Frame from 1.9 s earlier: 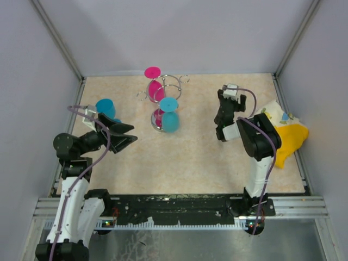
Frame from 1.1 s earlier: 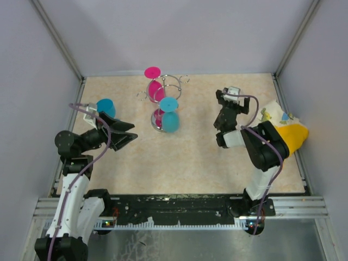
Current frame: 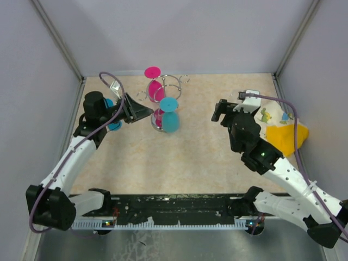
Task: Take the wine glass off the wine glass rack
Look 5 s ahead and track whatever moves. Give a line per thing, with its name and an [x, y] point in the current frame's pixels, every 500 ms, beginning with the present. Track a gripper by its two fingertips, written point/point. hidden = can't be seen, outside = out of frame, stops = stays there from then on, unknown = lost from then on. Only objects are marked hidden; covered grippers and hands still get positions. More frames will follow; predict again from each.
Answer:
blue plastic wine glass: [170, 116] [170, 116] [170, 116] [172, 116] [175, 116] [177, 119] [178, 121] [177, 127] [177, 131] [179, 133] [180, 132]
robot's left gripper: [150, 113]/[153, 111] [158, 112]/[161, 108] [161, 109]/[164, 106] [167, 104]/[168, 103] [170, 104]/[170, 104] [170, 109]/[170, 109] [169, 115]/[169, 115] [160, 135]/[160, 135] [157, 148]/[157, 148] [158, 151]/[158, 151] [159, 155]/[159, 155]
robot's right gripper: [218, 103]/[238, 106] [218, 105]/[238, 107] [223, 105]/[243, 108] [225, 105]/[245, 108] [225, 106]/[246, 109] [225, 107]/[246, 110] [222, 110]/[243, 113] [202, 130]/[217, 132] [191, 136]/[192, 141] [186, 131]/[183, 134] [180, 124]/[175, 127]

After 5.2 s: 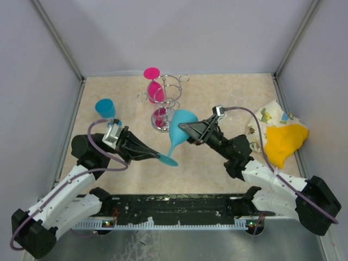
blue plastic wine glass: [180, 132] [183, 132] [204, 125] [221, 126] [221, 121] [220, 118] [218, 116] [218, 120] stops
robot's left gripper: [160, 155]/[160, 155] [165, 144]/[157, 167] [154, 138]/[151, 166] [157, 133]/[157, 158] [158, 128]/[159, 152] [159, 127]/[160, 150] [158, 127]/[161, 149] [155, 125]/[159, 147] [152, 119]/[159, 138] [141, 101]/[149, 103] [128, 96]/[133, 89]
robot's right gripper: [179, 124]/[174, 127] [181, 124]/[178, 126] [200, 118]/[213, 118] [216, 121]/[234, 122] [219, 114]/[236, 116] [213, 113]/[229, 115] [211, 111]/[229, 113] [209, 112]/[228, 115] [217, 108]/[237, 113] [229, 109]/[251, 115] [227, 113]/[250, 117]

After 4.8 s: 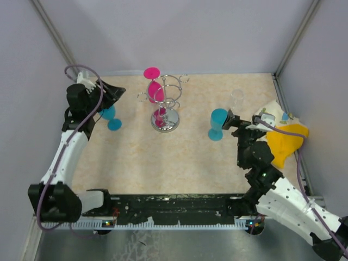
pink plastic wine glass: [155, 87] [155, 87] [155, 87] [151, 85] [147, 83] [137, 86] [128, 89] [121, 92] [116, 95] stops
robot's left gripper: [120, 94]/[125, 89] [133, 84]/[136, 77] [142, 75]/[143, 69] [146, 70]/[148, 65] [144, 68]/[146, 62] [139, 66]/[142, 60] [122, 63]/[129, 54] [104, 77]/[111, 69] [105, 93]/[112, 85] [111, 93]/[112, 92] [109, 91]/[109, 91]
robot's right gripper: [230, 110]/[253, 115] [222, 116]/[245, 118] [222, 117]/[245, 118] [224, 116]/[247, 118] [226, 116]/[248, 118] [226, 116]/[248, 118] [225, 117]/[247, 119] [224, 119]/[246, 121] [225, 121]/[246, 124] stops

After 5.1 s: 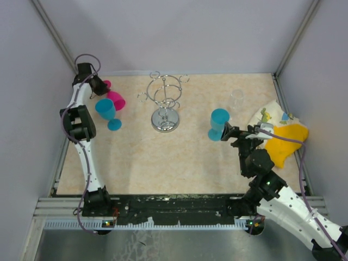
pink plastic wine glass: [114, 97] [109, 74] [108, 63] [108, 76] [116, 80] [124, 80] [130, 78] [130, 85] [129, 97] [130, 105] [134, 110]
robot's left gripper: [108, 90]/[108, 90] [104, 65]/[104, 65] [102, 53]/[102, 53] [101, 60]/[101, 60] [101, 69]/[101, 69] [118, 64]/[118, 64] [127, 58]/[127, 58] [125, 70]/[125, 70] [123, 82]/[123, 82] [129, 91]/[129, 91] [135, 99]/[135, 99]
robot's right gripper: [226, 121]/[248, 124] [226, 122]/[247, 125] [221, 123]/[242, 125] [183, 133]/[201, 122] [169, 140]/[186, 124] [175, 136]/[195, 122] [179, 137]/[199, 123] [182, 135]/[203, 122] [180, 135]/[200, 122] [183, 136]/[203, 122] [184, 137]/[204, 124]

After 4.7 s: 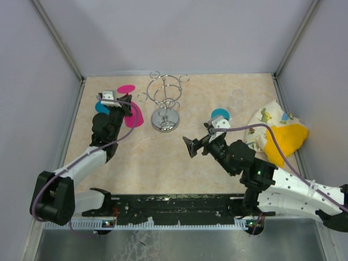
pink plastic wine glass: [132, 108] [135, 112] [137, 115] [136, 123] [136, 130] [137, 140] [140, 153] [141, 161] [141, 164] [139, 166] [147, 160]
robot's left gripper: [130, 95]/[130, 95] [137, 100]/[137, 100] [136, 101]/[136, 101] [125, 102]/[125, 102] [130, 118]/[130, 118] [138, 120]/[138, 120] [146, 135]/[146, 135] [149, 145]/[149, 145] [150, 148]/[150, 148] [151, 149]/[151, 149] [145, 142]/[147, 138]
robot's right gripper: [184, 136]/[204, 123] [184, 137]/[205, 124] [185, 137]/[205, 124] [171, 147]/[188, 130] [160, 160]/[172, 139] [166, 160]/[177, 143] [151, 158]/[159, 148] [143, 164]/[153, 156] [133, 165]/[143, 158] [129, 166]/[137, 160] [136, 159]/[146, 150]

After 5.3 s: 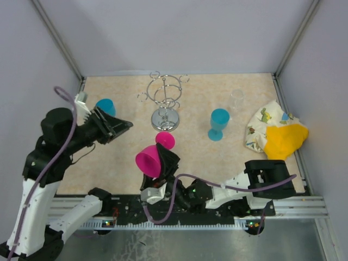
pink plastic wine glass: [154, 156] [164, 147] [178, 149] [184, 149] [186, 149] [188, 151] stops
robot's left gripper: [128, 127]/[132, 124] [108, 124]/[113, 121] [109, 124]/[114, 122] [112, 124]/[118, 121] [113, 123]/[119, 120] [114, 123]/[120, 120] [114, 123]/[120, 120] [118, 122]/[125, 120] [118, 104]/[128, 102] [99, 88]/[111, 84] [92, 91]/[104, 85]
robot's right gripper: [143, 154]/[156, 144] [154, 146]/[168, 134] [170, 150]/[183, 139] [177, 148]/[190, 140] [178, 147]/[192, 140] [177, 148]/[195, 139] [179, 143]/[199, 135] [179, 141]/[200, 132] [198, 111]/[222, 106] [241, 93]/[261, 99] [245, 97]/[263, 105]

